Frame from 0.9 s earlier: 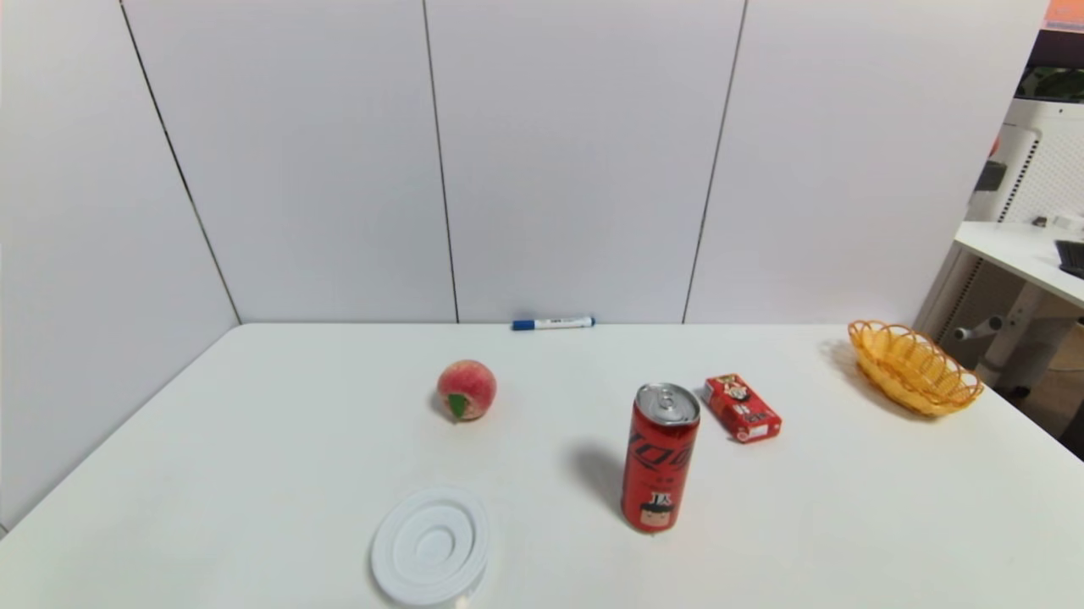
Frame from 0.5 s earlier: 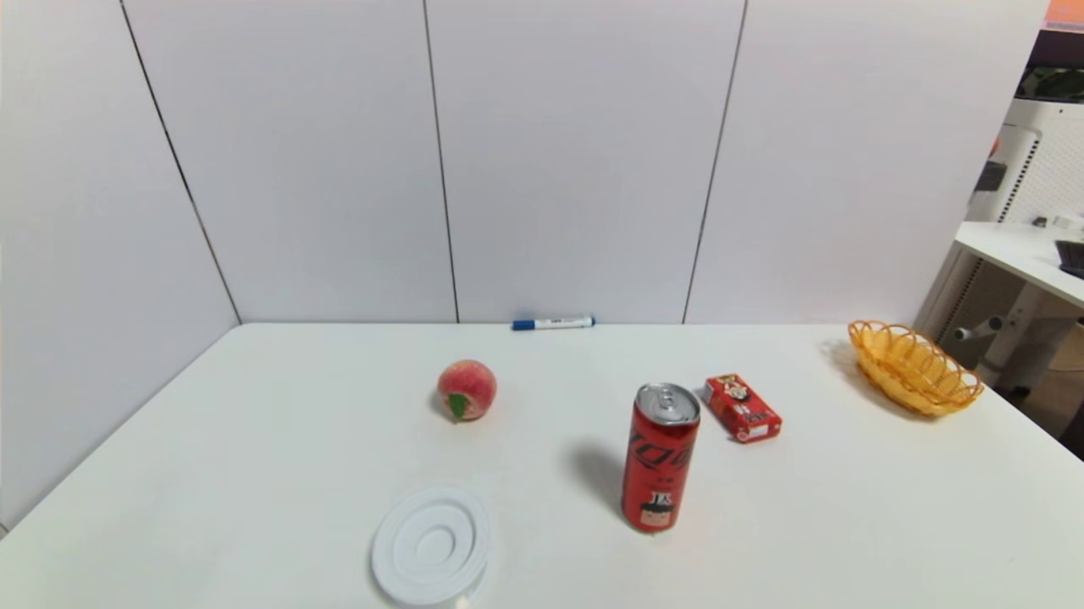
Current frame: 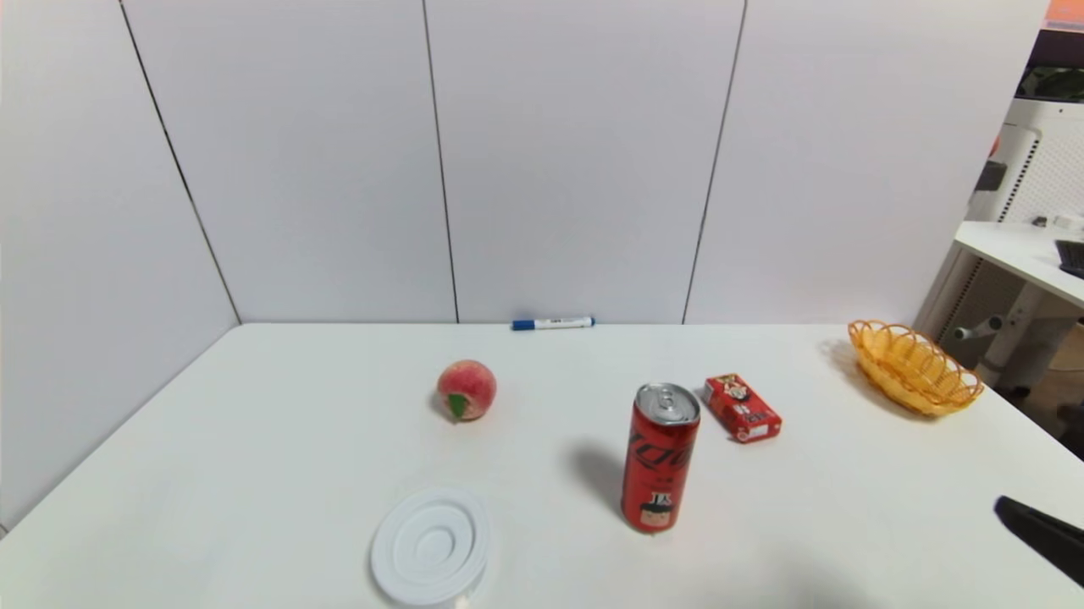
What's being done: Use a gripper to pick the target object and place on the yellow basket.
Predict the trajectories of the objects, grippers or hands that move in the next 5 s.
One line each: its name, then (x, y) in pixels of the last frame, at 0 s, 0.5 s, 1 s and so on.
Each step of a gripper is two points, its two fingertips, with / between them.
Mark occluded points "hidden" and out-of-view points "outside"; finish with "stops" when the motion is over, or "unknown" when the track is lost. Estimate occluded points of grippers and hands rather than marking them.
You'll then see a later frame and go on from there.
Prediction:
red soda can: (659, 457) (659, 457) (659, 457) (659, 457) (659, 457) (658, 455) (658, 453) (662, 442) (689, 393) (747, 356) (826, 327)
black robot gripper: (996, 502)/(962, 607) (799, 425)/(741, 507) (698, 425)/(640, 489) (671, 415)/(609, 471) (667, 406)/(605, 458) (665, 411)/(611, 457) (664, 416)/(617, 456) (667, 410)/(627, 445) (689, 365)/(652, 394) (742, 330)/(710, 355) (815, 301)/(791, 323)

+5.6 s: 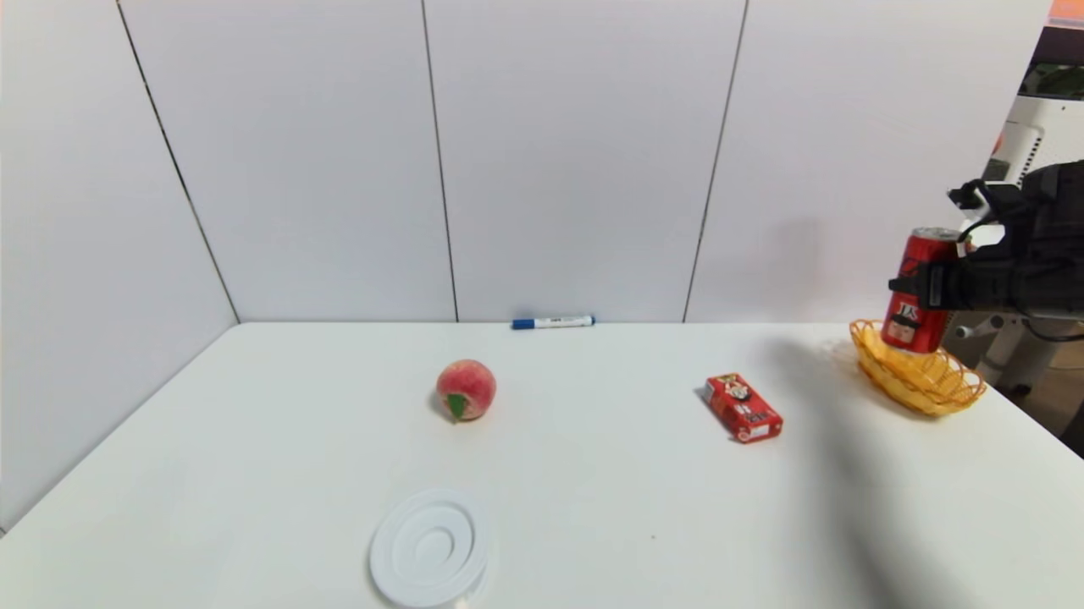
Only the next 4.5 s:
red soda can: (921, 291) (918, 302) (914, 313) stops
black robot gripper: (903, 267)/(887, 284) (899, 276)/(883, 293) (895, 285)/(878, 301) (895, 293)/(876, 309) (908, 295)/(885, 317) (939, 317)/(907, 343) (991, 423)/(961, 467) (1011, 538)/(1003, 607) outside outside

